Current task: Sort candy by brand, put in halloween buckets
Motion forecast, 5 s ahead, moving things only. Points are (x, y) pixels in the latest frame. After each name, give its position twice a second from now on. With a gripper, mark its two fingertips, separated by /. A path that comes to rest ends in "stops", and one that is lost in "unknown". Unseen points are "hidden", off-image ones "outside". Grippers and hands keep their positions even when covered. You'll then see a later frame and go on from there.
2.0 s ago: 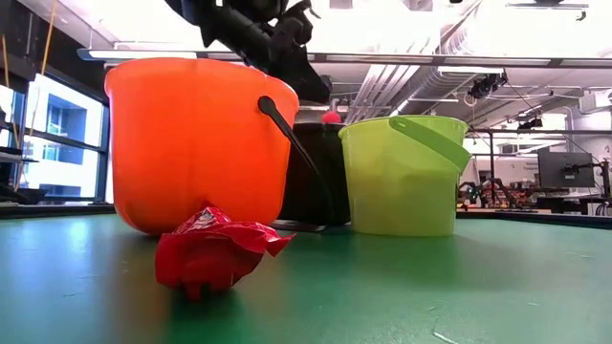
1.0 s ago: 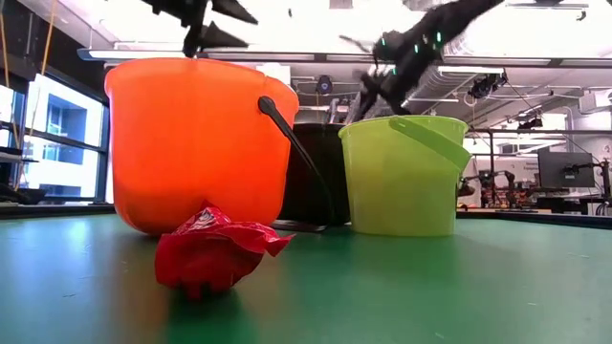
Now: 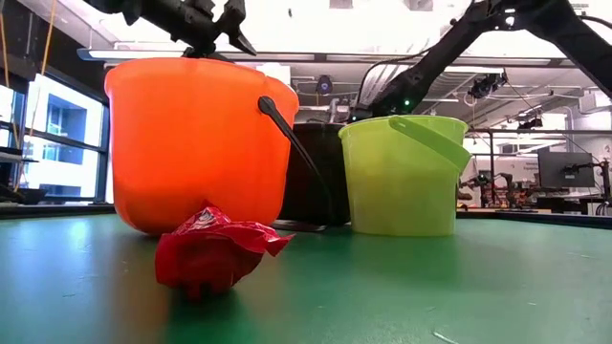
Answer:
red wrapped candy: hidden hidden hidden hidden hidden hidden (333, 107) (324, 117) hidden hidden hidden
robot's left gripper: (241, 58)/(256, 43) (243, 58)/(257, 43) (243, 58)/(257, 43) (243, 59)/(257, 45) (243, 61)/(257, 47) (242, 63)/(257, 49) (242, 63)/(257, 49) (254, 50)/(264, 31) (222, 85)/(230, 71) (224, 125)/(233, 109) (231, 88)/(229, 63)
robot's right gripper: (351, 203)/(364, 209) (355, 214)/(364, 215) (365, 208)/(366, 208) (346, 192)/(354, 198) (343, 212)/(356, 216) (361, 202)/(362, 202) (341, 109)/(341, 110) (334, 122)/(335, 124) (327, 118)/(343, 131) (326, 117)/(345, 132) (312, 101)/(328, 119)

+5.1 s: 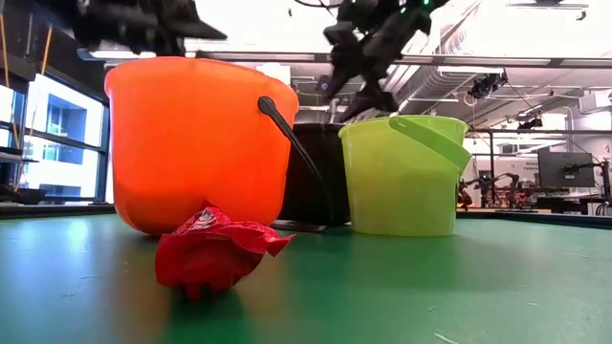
red crinkled candy packet: (216, 252) (216, 252) (216, 252) (216, 252) (216, 252) (196, 253) hidden hidden (285, 2) hidden hidden
robot's left gripper: (234, 59)/(229, 32) outside outside (302, 114)/(194, 111) (254, 176)/(140, 193) (249, 237)/(140, 255) (223, 198)/(209, 199) outside (312, 55)/(312, 54) (321, 65)/(324, 55) outside
robot's right gripper: (322, 101)/(337, 119) (415, 46)/(418, 63) outside/(451, 10) outside/(445, 19) (443, 17)/(449, 39) (447, 20)/(453, 42) (448, 20)/(453, 42) (461, 29)/(464, 47) (458, 28)/(464, 47) stops

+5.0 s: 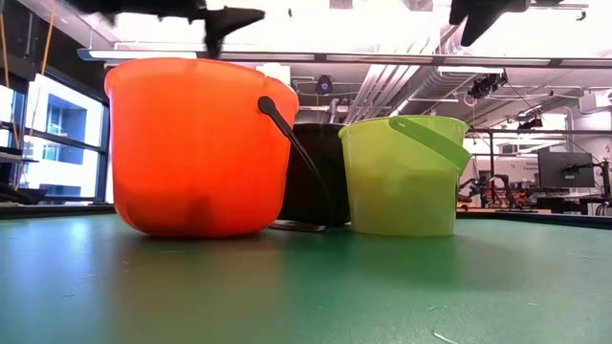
robot's left gripper: outside (193, 29)/(187, 6) (167, 21)/(166, 19) (167, 24)/(166, 24) (166, 24)/(166, 24) (166, 24)/(166, 23) (166, 24)/(166, 23) (167, 29)/(167, 28) (168, 34)/(168, 34) (151, 56)/(151, 56) (148, 63)/(147, 62)
robot's right gripper: (455, 27)/(465, 46) (455, 20)/(465, 42) (506, 7)/(508, 29) (497, 50)/(496, 53) (477, 89)/(477, 89) (481, 117)/(481, 117) (480, 137)/(480, 137) (495, 63)/(495, 63) (492, 78)/(492, 78) stops

